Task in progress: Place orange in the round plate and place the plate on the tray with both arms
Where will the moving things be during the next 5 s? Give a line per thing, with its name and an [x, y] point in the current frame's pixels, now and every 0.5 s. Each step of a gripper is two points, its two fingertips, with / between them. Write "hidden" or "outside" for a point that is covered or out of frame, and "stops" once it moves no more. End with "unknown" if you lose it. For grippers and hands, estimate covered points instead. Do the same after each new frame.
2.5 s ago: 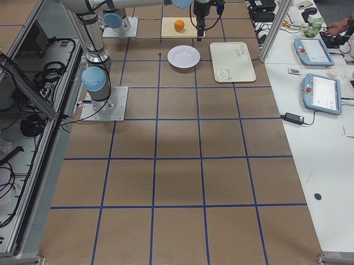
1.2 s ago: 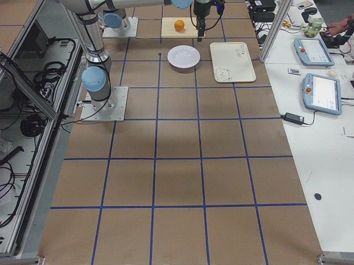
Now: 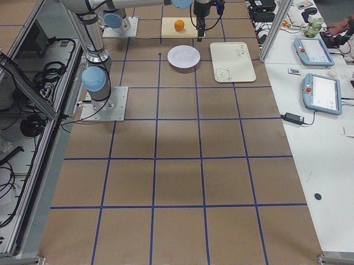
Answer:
orange: [179, 25] [179, 25] [179, 25] [180, 25] [181, 24] [181, 33] [181, 43] [180, 52] [183, 55] [186, 56] [182, 55]
robot's left gripper: outside [181, 6]/[173, 11] [184, 16]/[176, 21] [184, 21]/[176, 25] [185, 22]/[178, 26] [189, 23]/[184, 28] [184, 35]/[183, 41] [180, 49]/[181, 55] [181, 51]/[182, 57] [186, 42]/[187, 50] [186, 31]/[187, 38]

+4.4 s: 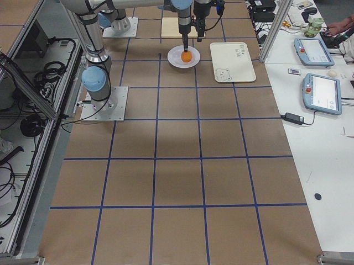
round white plate: [184, 56] [184, 56] [184, 56] [184, 56] [184, 56] [184, 56] [184, 56] [184, 56] [186, 55] [190, 54] [197, 51]
robot's left gripper: [186, 43]/[186, 51] [187, 33]/[187, 41] [183, 16]/[184, 23] [176, 1]/[176, 8] outside/[176, 0] outside outside stops
robot's right gripper: [198, 30]/[199, 41] [199, 31]/[200, 42] [198, 39]/[199, 52] [194, 54]/[194, 67] [190, 54]/[190, 66] [187, 57]/[188, 69] [185, 59]/[185, 71] [184, 61]/[184, 71] [185, 65]/[185, 68] [190, 62]/[190, 64] [193, 60]/[193, 61]

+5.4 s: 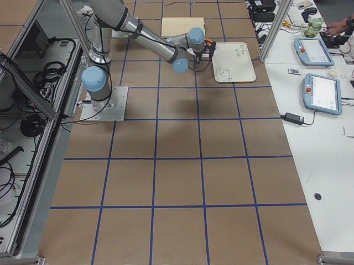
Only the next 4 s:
orange: [207, 43] hidden hidden hidden hidden [233, 62] stops
round white plate: [202, 47] [214, 51] [225, 55] [231, 58] [232, 59] stops
robot's right gripper: [201, 56]/[201, 57] [225, 53]/[224, 54] [233, 62]/[233, 62] [231, 66]/[230, 69] [237, 67]/[234, 78] [232, 55]/[230, 67] [206, 35]/[207, 47] [198, 32]/[199, 43] [196, 31]/[198, 42]

